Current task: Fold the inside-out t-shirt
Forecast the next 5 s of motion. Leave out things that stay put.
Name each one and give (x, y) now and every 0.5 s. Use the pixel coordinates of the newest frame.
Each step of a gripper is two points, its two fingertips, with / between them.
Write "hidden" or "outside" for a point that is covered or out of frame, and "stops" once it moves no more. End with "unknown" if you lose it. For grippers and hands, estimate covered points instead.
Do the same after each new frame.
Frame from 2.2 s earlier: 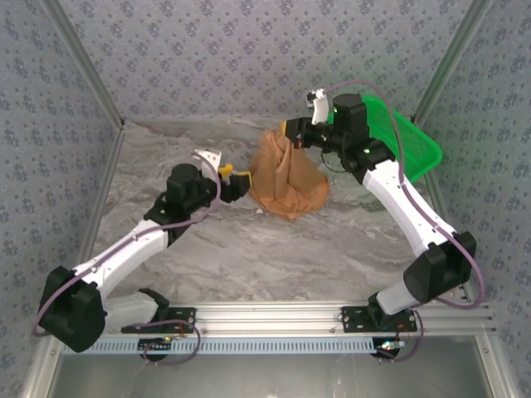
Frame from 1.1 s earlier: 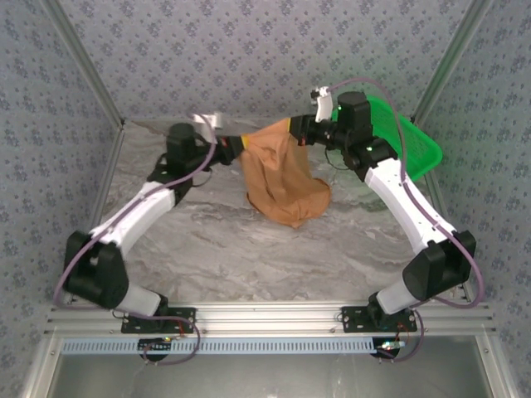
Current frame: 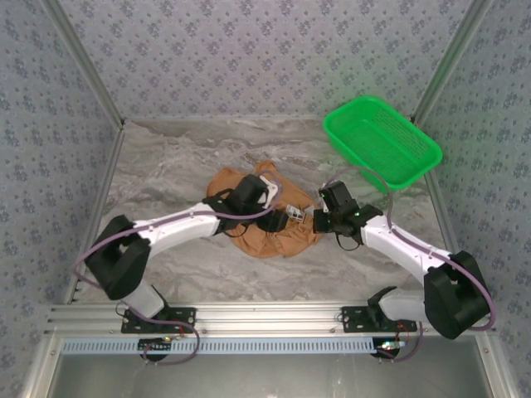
orange-brown t-shirt: (263, 211) (264, 211) (272, 211) (272, 211) (273, 210) (275, 205) (279, 216) (275, 217) (277, 220) (278, 219) (273, 213)
robot's left gripper: (268, 212)/(284, 219) (277, 217)/(277, 217) (260, 220)/(260, 220) (260, 221)/(260, 221) (259, 221)/(259, 221) (265, 218)/(265, 218) (277, 246)/(282, 257) (304, 216)/(312, 228) (327, 203)/(330, 212) (324, 203)/(324, 203) (303, 164)/(303, 164)
robot's right gripper: (319, 220)/(319, 220) (332, 210)/(332, 210) (319, 223)/(328, 222) (290, 213)/(307, 208) (297, 217)/(302, 216) (323, 166)/(323, 165) (331, 218)/(332, 218) (336, 215)/(336, 215) (333, 209)/(333, 209) (332, 199)/(333, 198) (306, 205)/(320, 201)

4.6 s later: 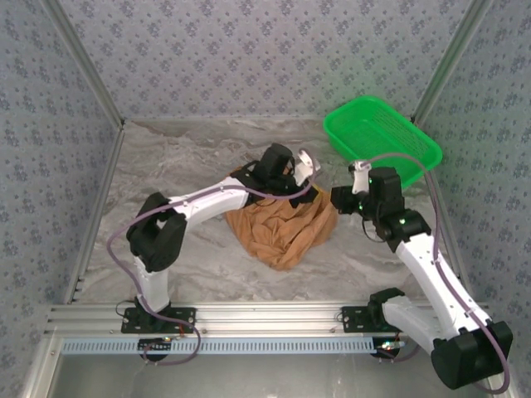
orange-brown t-shirt: (278, 219) (272, 211) (271, 211) (261, 200) (251, 188) (252, 203) (252, 217) (251, 212) (248, 200) (245, 199) (260, 189)
robot's left gripper: (320, 193)/(320, 193) (301, 166)/(301, 166) (292, 164)/(292, 164) (240, 126)/(240, 126) (206, 130)/(206, 130) (200, 176)/(219, 177) (250, 186)/(263, 193) (267, 172)/(267, 172) (239, 135)/(239, 135) (239, 139)/(239, 139) (231, 135)/(231, 135)
robot's right gripper: (332, 191)/(337, 191) (296, 215)/(310, 211) (304, 211)/(305, 211) (326, 141)/(326, 141) (296, 143)/(296, 143) (263, 180)/(263, 179) (263, 178)/(263, 177) (265, 161)/(266, 161) (287, 147)/(299, 140) (263, 192)/(271, 183) (300, 158)/(300, 157)

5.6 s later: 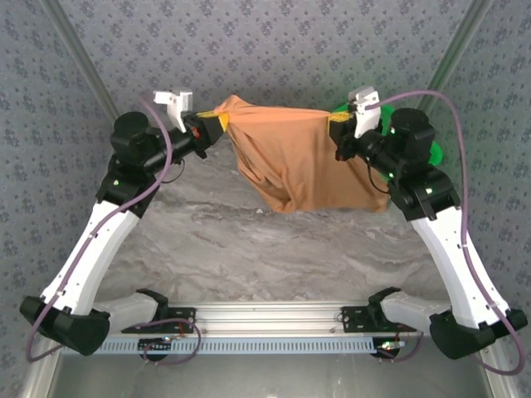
orange-brown t-shirt: (304, 159) (257, 218) (256, 235) (262, 233) (270, 220) (280, 200) (274, 224) (273, 227) (274, 226) stops
robot's left gripper: (225, 115)/(225, 115) (220, 184)/(220, 184) (205, 244)/(207, 243) (194, 235)/(212, 227) (212, 202)/(212, 202) (211, 171)/(211, 171) (212, 237)/(224, 235) (258, 234)/(271, 247) (272, 239)/(280, 252) (279, 239)/(281, 241) (274, 211)/(274, 211)
robot's right gripper: (331, 118)/(331, 118) (273, 247)/(273, 247) (265, 224)/(273, 220) (261, 214)/(270, 210) (284, 184)/(285, 184) (314, 165)/(315, 165) (318, 218)/(322, 217) (308, 211)/(319, 209) (318, 208)/(328, 207) (317, 209)/(327, 209) (292, 223)/(301, 218)

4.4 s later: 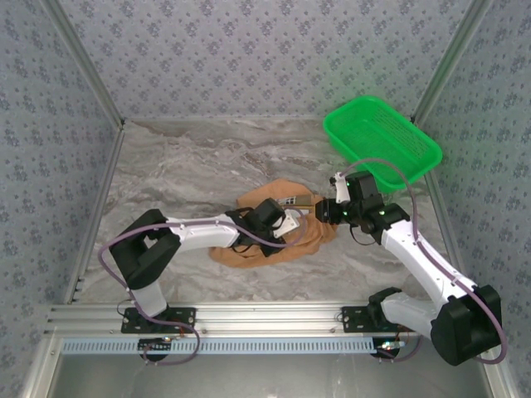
orange-brown t-shirt: (274, 226) (273, 223) (277, 220) (280, 218) (283, 218) stops
robot's left gripper: (278, 239)/(282, 244) (275, 217)/(275, 217) (272, 208)/(272, 208) (267, 202)/(267, 202) (253, 213)/(266, 216) (268, 212)/(268, 212) (266, 207)/(266, 207) (266, 211)/(266, 211) (256, 202)/(257, 203) (240, 201)/(251, 207) (251, 218)/(258, 222)
robot's right gripper: (317, 209)/(327, 209) (303, 216)/(313, 212) (271, 235)/(281, 232) (274, 227)/(275, 227) (283, 219)/(283, 219) (295, 221)/(295, 221) (300, 223)/(308, 221) (274, 227)/(289, 215) (274, 218)/(275, 217) (264, 213)/(265, 213) (268, 207)/(268, 206)

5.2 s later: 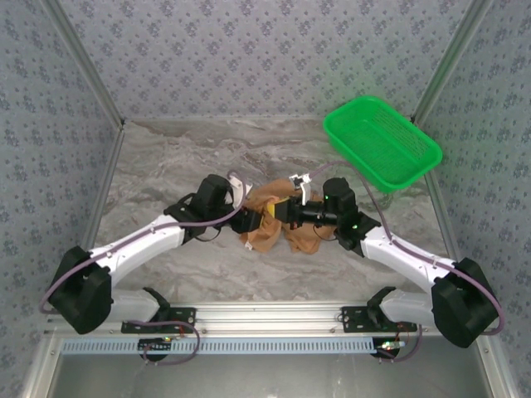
robot's left gripper: (253, 215)/(262, 219) (258, 204)/(258, 204) (260, 207)/(260, 207) (261, 207)/(261, 207) (261, 209)/(261, 209) (248, 197)/(249, 198) (242, 205)/(253, 210) (259, 207)/(267, 211) (272, 200)/(272, 200) (265, 200)/(265, 200) (264, 204)/(264, 204)
robot's right gripper: (268, 207)/(269, 207) (283, 203)/(283, 203) (294, 202)/(302, 200) (282, 223)/(295, 210) (271, 225)/(280, 214) (280, 213)/(280, 213) (273, 202)/(274, 202) (273, 200)/(273, 200) (282, 198)/(282, 198) (295, 194)/(296, 194) (287, 211)/(299, 203)

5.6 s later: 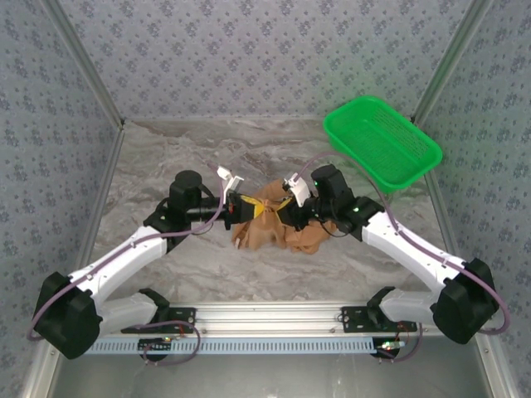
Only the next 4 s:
robot's left gripper: (263, 207)/(263, 207) (248, 200)/(252, 202) (245, 205)/(255, 212) (257, 204)/(265, 210) (263, 203)/(263, 203) (254, 187)/(254, 187) stops
robot's right gripper: (276, 213)/(278, 210) (275, 204)/(276, 204) (269, 195)/(269, 195) (269, 194)/(269, 194) (273, 196)/(273, 196) (279, 192)/(286, 188) (257, 213)/(261, 207) (257, 206)/(261, 201) (256, 197)/(257, 196)

